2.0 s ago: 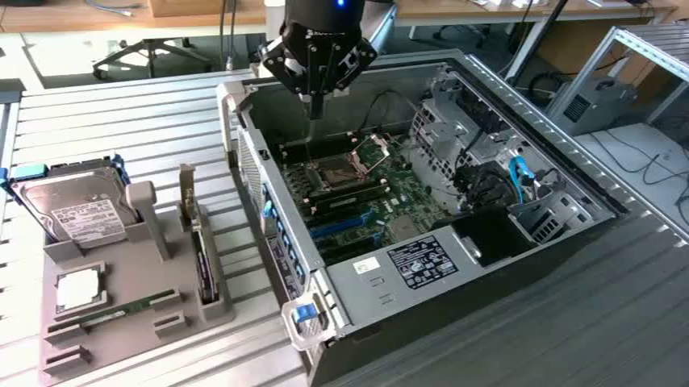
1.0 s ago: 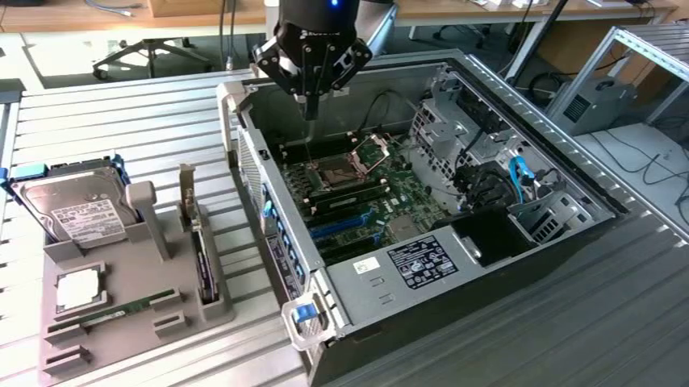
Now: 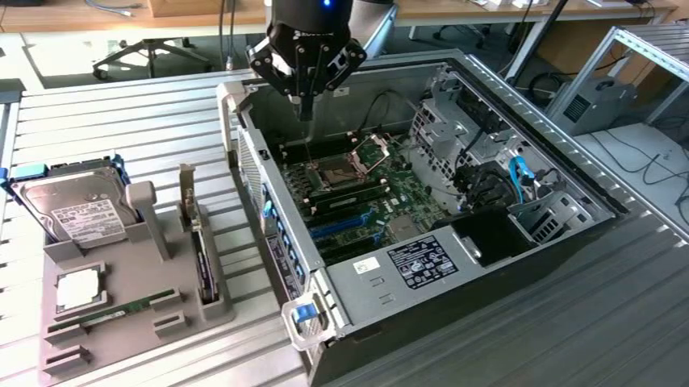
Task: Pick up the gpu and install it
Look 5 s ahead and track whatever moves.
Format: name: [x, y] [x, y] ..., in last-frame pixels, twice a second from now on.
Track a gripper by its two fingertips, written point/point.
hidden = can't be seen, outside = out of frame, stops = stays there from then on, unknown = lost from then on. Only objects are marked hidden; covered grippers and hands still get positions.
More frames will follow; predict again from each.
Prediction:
gripper: [304, 115]/[304, 116] [300, 116]/[300, 116] [298, 117]/[297, 117] [296, 117]/[295, 117] [294, 117]/[294, 117] [292, 117]/[292, 117] [291, 118]/[291, 118] stops

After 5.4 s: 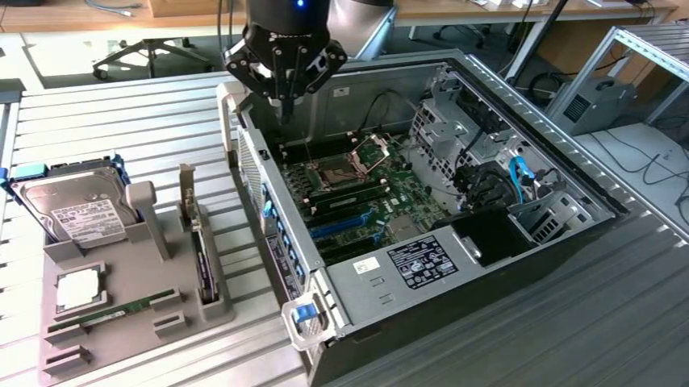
gripper: [286, 119]/[285, 119] [284, 119]/[284, 119] [283, 119]/[282, 119] [281, 119]/[280, 120] [279, 120]/[279, 120] [278, 120]/[277, 120] [276, 120]/[276, 120] [275, 121]/[274, 121] stops

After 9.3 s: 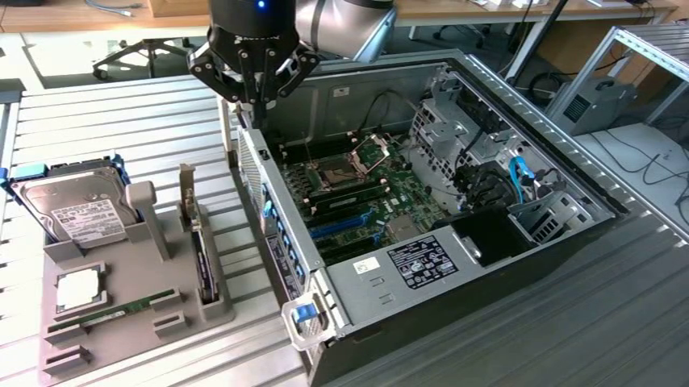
gripper: [260, 123]/[259, 123] [258, 123]/[258, 123] [257, 124]/[256, 124] [254, 124]/[254, 124] [252, 125]/[251, 125] [249, 125]/[249, 125] [247, 125]/[247, 125] [245, 126]/[245, 126] [243, 126]/[243, 126] stops

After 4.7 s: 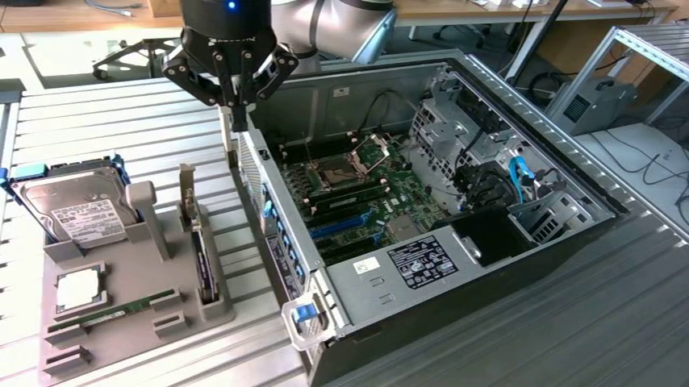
gripper: [240, 126]/[240, 127] [238, 127]/[238, 127] [236, 127]/[236, 127] [235, 128]/[234, 128] [233, 128]/[233, 128] [230, 128]/[230, 128] [228, 129]/[227, 129] [225, 129]/[225, 129] stops

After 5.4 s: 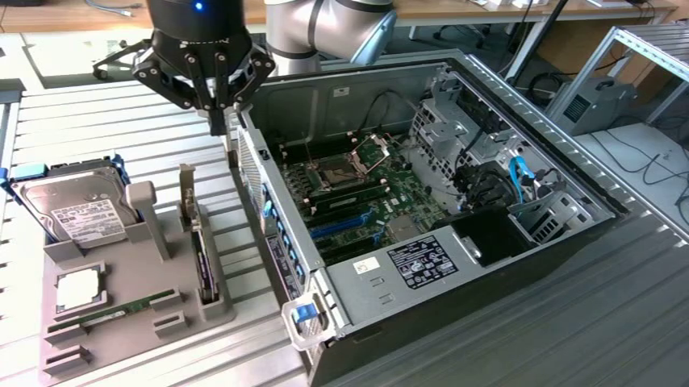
gripper: [219, 130]/[219, 130] [218, 130]/[217, 131] [216, 131]/[215, 131] [214, 131]/[214, 131] [213, 131]/[212, 131] [211, 132]/[210, 132] [209, 132]/[209, 132] [208, 132]/[207, 132] [206, 132]/[205, 133] [203, 133]/[203, 133] [200, 134]/[199, 134]

